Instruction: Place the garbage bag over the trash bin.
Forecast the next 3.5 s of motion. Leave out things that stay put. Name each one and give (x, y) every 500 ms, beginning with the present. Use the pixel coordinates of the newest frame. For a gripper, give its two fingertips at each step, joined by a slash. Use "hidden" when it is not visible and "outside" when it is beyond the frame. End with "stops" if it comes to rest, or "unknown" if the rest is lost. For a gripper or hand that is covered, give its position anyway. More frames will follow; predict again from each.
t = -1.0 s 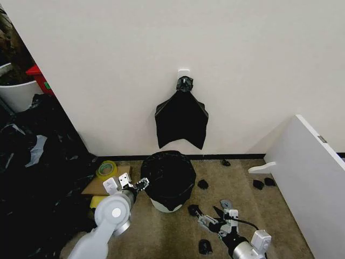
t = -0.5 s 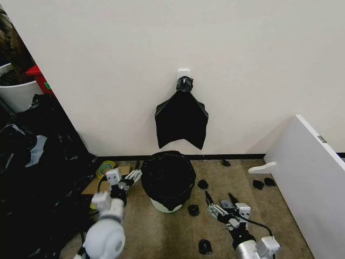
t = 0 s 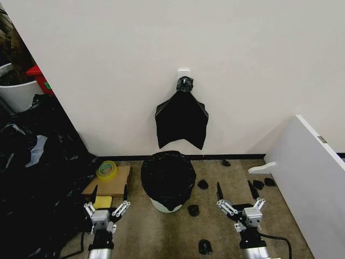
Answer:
robot's left gripper: (97, 188)/(125, 187) (100, 189)/(127, 187) (99, 188)/(126, 186) (102, 193)/(129, 190) (102, 187)/(128, 184) (109, 180)/(134, 180) (110, 176)/(135, 177) (109, 176)/(134, 177)
robot's right gripper: (247, 181)/(220, 183) (248, 177)/(221, 178) stops

